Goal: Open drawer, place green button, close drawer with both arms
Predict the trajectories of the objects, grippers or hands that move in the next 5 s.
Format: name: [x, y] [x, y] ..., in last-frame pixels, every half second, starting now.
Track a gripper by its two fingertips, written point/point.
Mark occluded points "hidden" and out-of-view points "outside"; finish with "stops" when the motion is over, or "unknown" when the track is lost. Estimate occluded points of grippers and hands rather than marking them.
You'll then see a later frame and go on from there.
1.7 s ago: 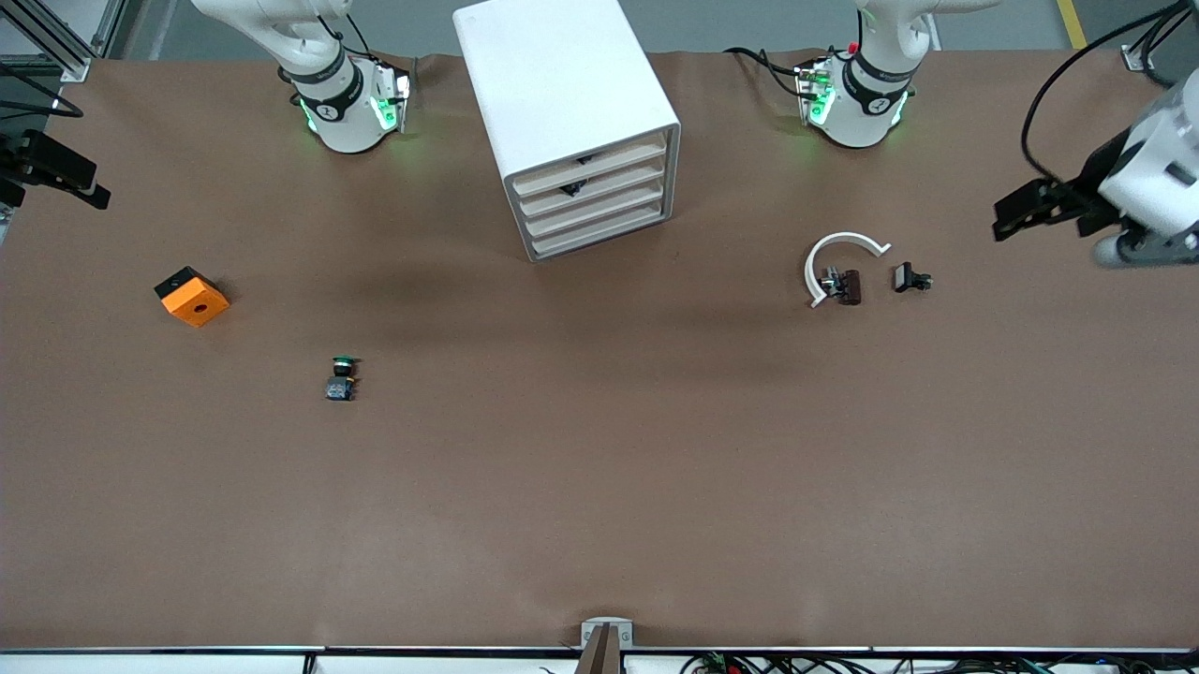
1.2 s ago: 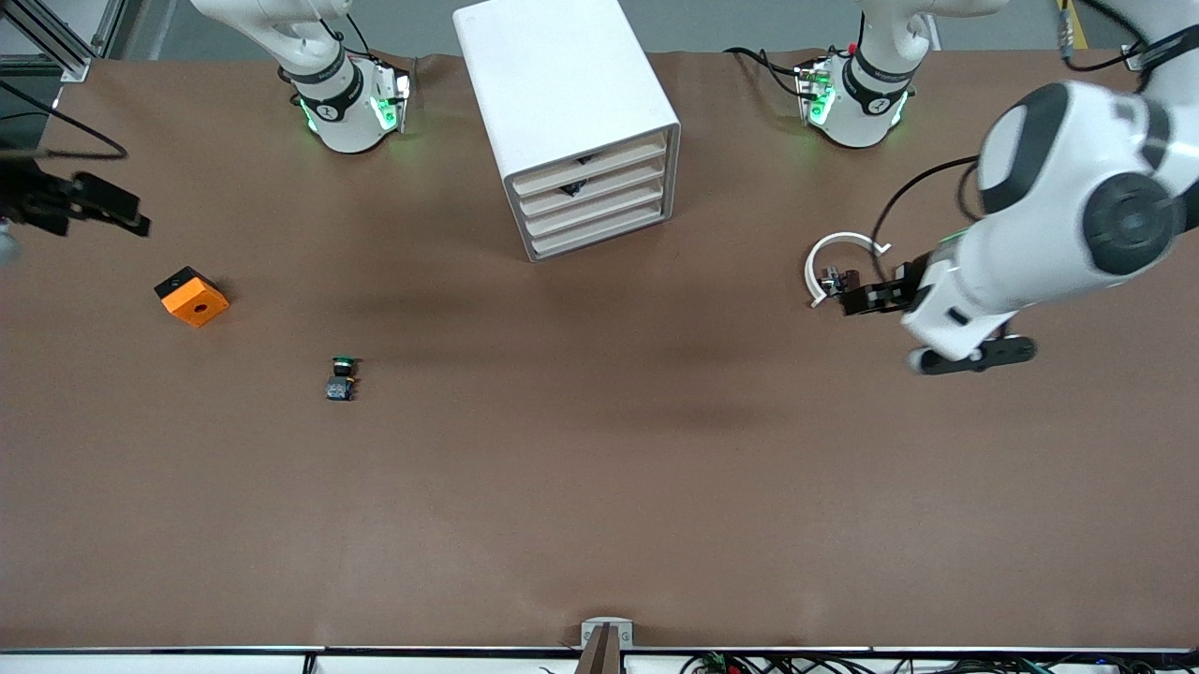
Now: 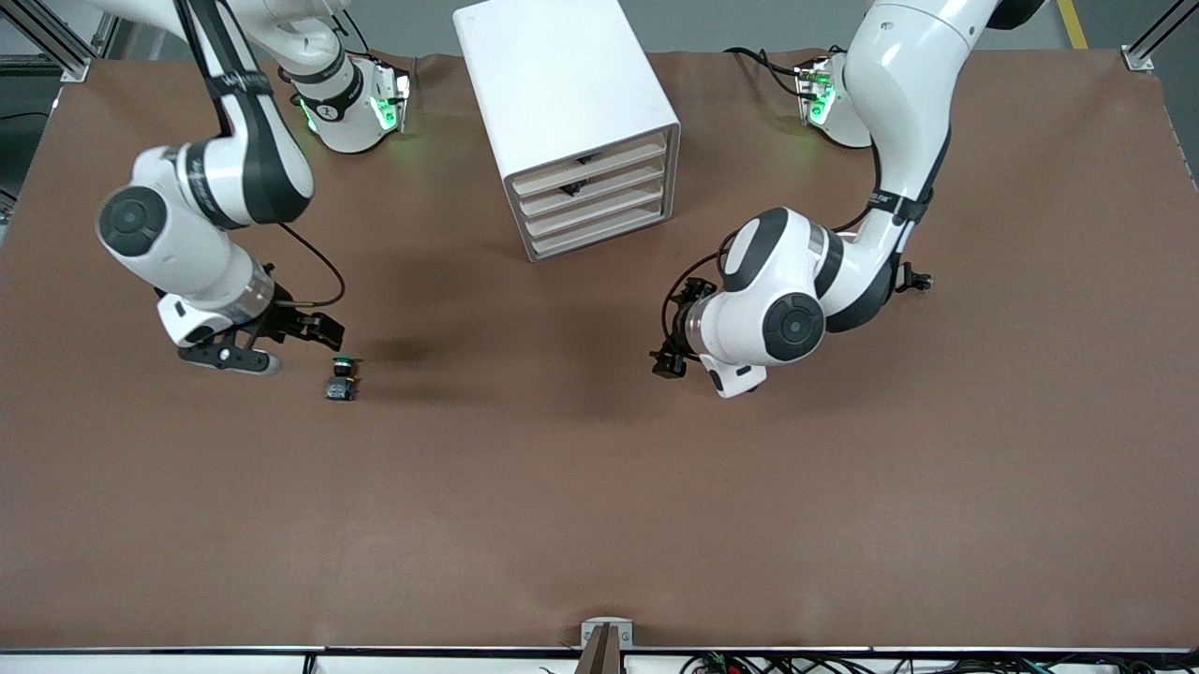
green push button: [343, 378] [343, 378] [343, 378] [342, 378] [340, 375] [344, 357] [409, 326] [459, 303] [520, 277] [575, 255] [607, 247]
white drawer: [577, 168] [577, 168] [577, 168] [577, 168] [577, 168] [577, 169] [580, 174] [587, 192] [592, 205] [596, 213] [596, 213]
robot's left gripper: [654, 354]/[673, 303] [627, 318]/[641, 268] [612, 283]/[615, 239] [599, 261]/[598, 224] [590, 231]/[588, 209] [588, 218]/[587, 211] [589, 219]/[588, 214] [603, 255]/[603, 250] [608, 276]/[607, 264] [621, 325]/[620, 283] [657, 365]/[660, 314]
robot's right gripper: [282, 338]/[334, 345] [309, 373]/[357, 380] [308, 381]/[355, 387] [310, 384]/[353, 390] [323, 386]/[344, 389] [325, 366]/[345, 372] [390, 327]/[409, 338] [440, 309]/[458, 321] [498, 285]/[515, 298] [559, 258]/[576, 271] [582, 254]/[601, 264]

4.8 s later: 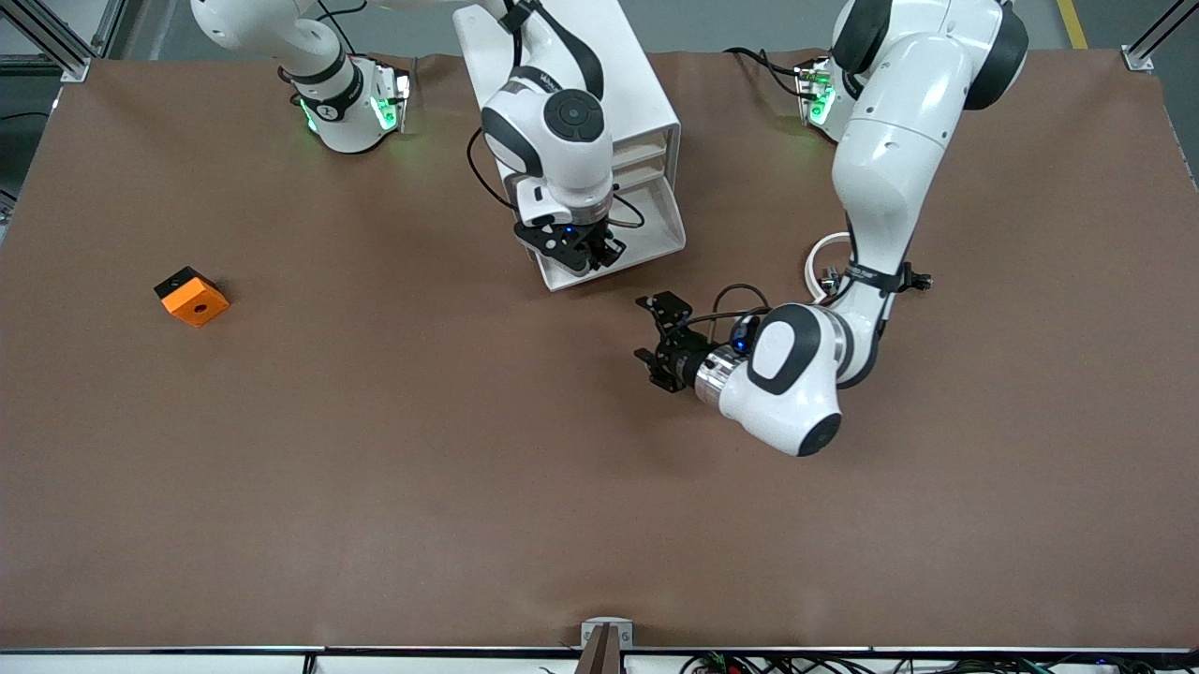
white drawer: [596, 213] [596, 213] [596, 213] [596, 213] [599, 219] [599, 221] [599, 221] [599, 221] [597, 216] [585, 189] [577, 168]
robot's left gripper: [638, 350]/[640, 302] [680, 375]/[685, 320] [709, 381]/[721, 324] [715, 381]/[733, 323] [717, 371]/[754, 323] [665, 372]/[713, 337] [648, 406]/[700, 391] [635, 360]/[682, 349] [599, 303]/[644, 289] [569, 255]/[613, 240] [560, 238]/[604, 224]
robot's right gripper: [578, 254]/[596, 265] [583, 254]/[602, 264] [588, 253]/[607, 261] [592, 254]/[611, 263] [584, 247]/[626, 267] [588, 249]/[632, 269] [555, 266]/[604, 287] [466, 294]/[522, 311] [332, 311]/[396, 320] [181, 302]/[250, 301] [85, 289]/[162, 292]

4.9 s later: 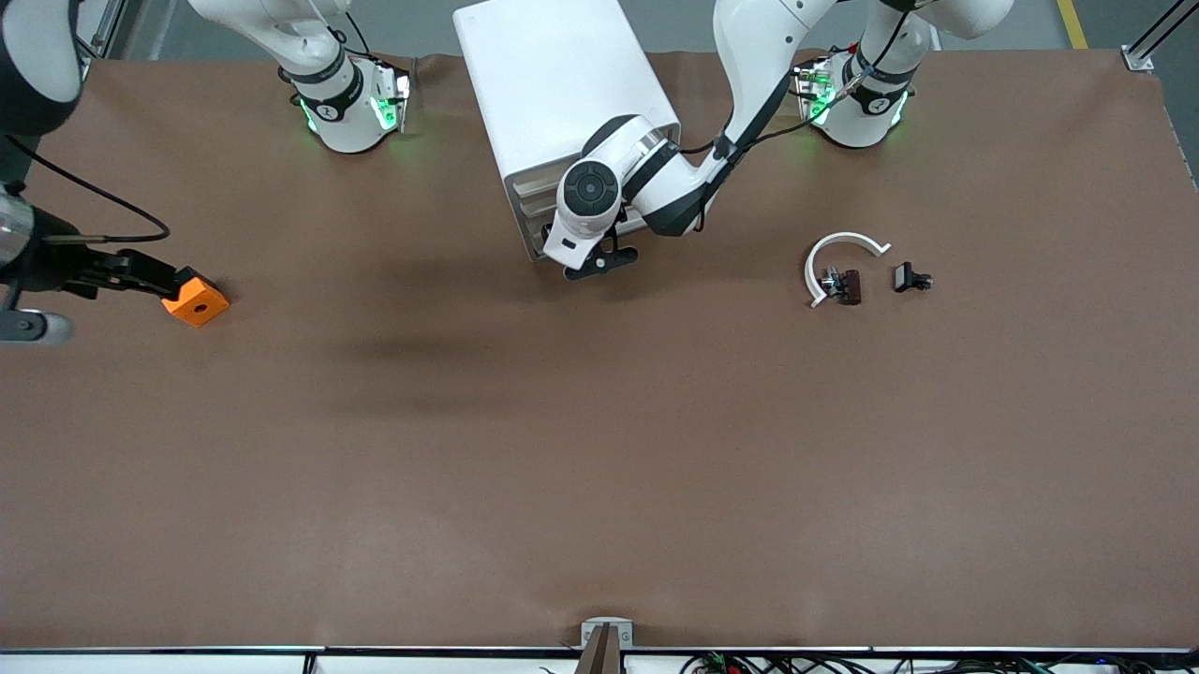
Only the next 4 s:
robot's left gripper: [559, 237]/[603, 223] [580, 296]/[624, 277] [669, 390]/[717, 364] [797, 392]/[852, 365] [937, 329]/[1009, 313] [1014, 254]/[1094, 245] [1008, 236]/[1089, 230] stops
robot's right gripper: [99, 291]/[175, 293] [68, 278]/[145, 282] [8, 254]/[88, 250] [17, 216]/[96, 219] [29, 199]/[106, 202] [34, 195]/[110, 197] [30, 199]/[108, 201] [25, 194]/[103, 196] [19, 192]/[100, 195]

